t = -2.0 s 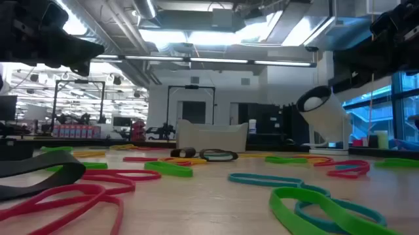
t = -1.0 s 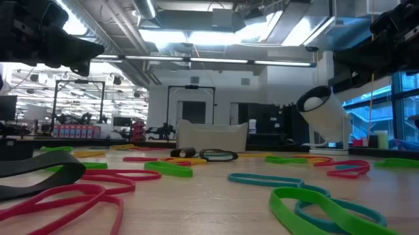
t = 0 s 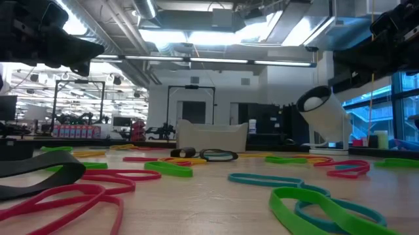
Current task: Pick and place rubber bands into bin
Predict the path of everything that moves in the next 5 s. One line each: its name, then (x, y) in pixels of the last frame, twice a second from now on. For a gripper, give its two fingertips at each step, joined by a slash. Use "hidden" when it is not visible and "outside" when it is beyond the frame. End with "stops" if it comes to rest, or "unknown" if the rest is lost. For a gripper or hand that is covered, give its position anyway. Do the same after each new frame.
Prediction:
green rubber band: (286, 160) (286, 160) (286, 160) (286, 160) (286, 159) (278, 120) (227, 57) hidden hidden hidden hidden
robot's right gripper: (335, 57)/(334, 58) outside (275, 32)/(275, 32) (283, 115)/(284, 115) (286, 170)/(286, 168) (277, 113)/(277, 113) (227, 60)/(227, 60) (205, 118)/(205, 118) (205, 119)/(214, 119) (221, 60)/(225, 61) (255, 43)/(256, 43)

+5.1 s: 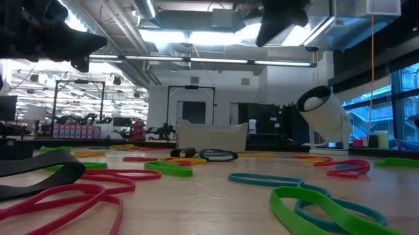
yellow rubber band: (88, 154) (88, 154) (88, 154) (88, 153) (88, 150) (88, 148) (128, 109) (196, 47) (212, 72) (211, 111) hidden
robot's left gripper: (107, 42)/(107, 41) (135, 34)/(135, 34) (163, 47)/(163, 47) (137, 99)/(144, 96) (105, 142)/(115, 143) (92, 160)/(92, 161) (136, 97)/(136, 97) (214, 35)/(214, 35) (219, 74)/(219, 74) (211, 115)/(213, 115) (210, 114)/(215, 113)
robot's right gripper: (261, 47)/(261, 47) (295, 59)/(295, 59) (303, 61)/(303, 61) (303, 64)/(303, 64) (304, 64)/(304, 64) (303, 64)/(303, 64) (300, 66)/(300, 67) (300, 67)/(300, 67) (300, 66)/(300, 66) (293, 67)/(293, 67) (292, 66)/(292, 66)

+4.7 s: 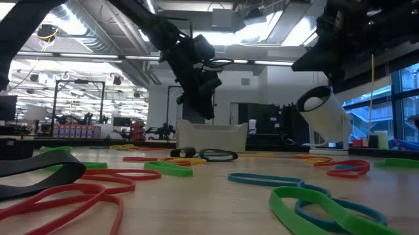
red rubber band: (313, 157) (313, 157) (313, 157) (313, 157) (313, 157) (313, 157) (316, 157) (316, 132) (270, 84) (220, 68) hidden
robot's left gripper: (210, 119)/(213, 119) (217, 98)/(223, 96) (199, 69)/(205, 65) (155, 92)/(162, 87) (124, 77)/(128, 70) (108, 71)/(109, 66) (107, 71)/(107, 66) (108, 72)/(109, 68) (110, 75)/(112, 71) (112, 76)/(116, 72) (113, 78)/(118, 74)
robot's right gripper: (292, 68)/(292, 68) (292, 65)/(292, 66) (290, 55)/(289, 62) (282, 43)/(282, 52) (284, 96)/(293, 101) (325, 150)/(338, 151) (341, 170)/(346, 170) (336, 114)/(336, 114) (266, 41)/(266, 41) (215, 61)/(215, 61) (213, 114)/(216, 114)

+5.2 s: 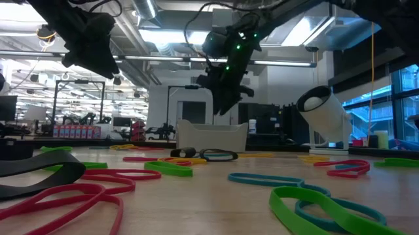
robot's left gripper: (113, 79)/(118, 76) (113, 79)/(116, 75) (98, 68)/(94, 64) outside outside outside outside outside outside outside (11, 76)/(11, 76)
robot's right gripper: (215, 111)/(221, 112) (242, 72)/(250, 75) (286, 88)/(297, 94) (318, 97)/(326, 102) (336, 93)/(338, 98) (347, 89)/(346, 95) (349, 88)/(348, 95) (342, 87)/(342, 94) (342, 87)/(342, 94) (339, 86)/(339, 92) (336, 83)/(336, 90)

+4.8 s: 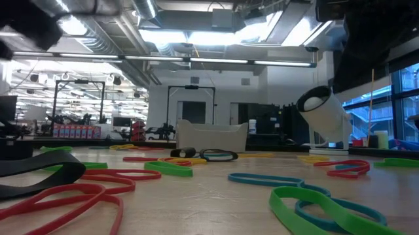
blue rubber band: hidden hidden (198, 73) (198, 98) (202, 124) hidden hidden hidden hidden hidden hidden
black rubber band: (219, 155) (219, 155) (219, 155) (219, 155) (219, 155) (219, 155) (219, 155) (219, 155) (219, 155) (224, 154) (214, 112)
robot's left gripper: outside (110, 66)/(110, 66) (193, 61)/(193, 61) (199, 88)/(199, 88) (196, 126)/(197, 126) (189, 101)/(194, 99) (149, 95)/(152, 92) (126, 97)/(128, 94) (119, 103)/(120, 101) stops
robot's right gripper: (338, 85)/(337, 91) (334, 82)/(334, 89) (319, 119)/(320, 125) (264, 112)/(268, 117) (251, 105)/(255, 110) (249, 108)/(252, 113) (246, 104)/(246, 107) (236, 112)/(232, 116) (218, 142)/(217, 143) (224, 164)/(224, 163) (206, 90)/(206, 90)

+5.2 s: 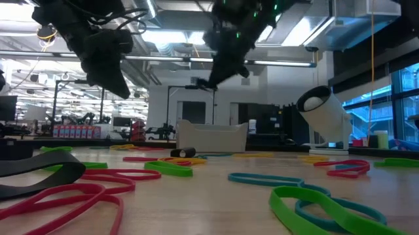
black rubber band: (206, 85) (220, 121) (224, 126) hidden hidden hidden hidden hidden hidden hidden hidden
yellow rubber band: (123, 147) (123, 147) (123, 147) (123, 147) (123, 147) (123, 147) (123, 147) (123, 147) (132, 128) (157, 82) (174, 57)
robot's left gripper: (128, 98)/(129, 96) (129, 102)/(132, 100) (129, 103)/(131, 101) (129, 103)/(132, 101) (128, 104)/(132, 102) (129, 113)/(138, 113) (122, 141)/(132, 142) (122, 151)/(124, 151) (140, 126)/(140, 126) (160, 57)/(160, 57) (198, 50)/(198, 50)
robot's right gripper: (209, 86)/(209, 86) (221, 120)/(221, 120) (222, 118)/(227, 119) (221, 87)/(226, 91) (246, 70)/(248, 73) (284, 125)/(285, 127) (282, 126)/(282, 127) (282, 126)/(283, 127) (280, 125)/(280, 126) (268, 117)/(268, 118) (263, 114)/(264, 115)

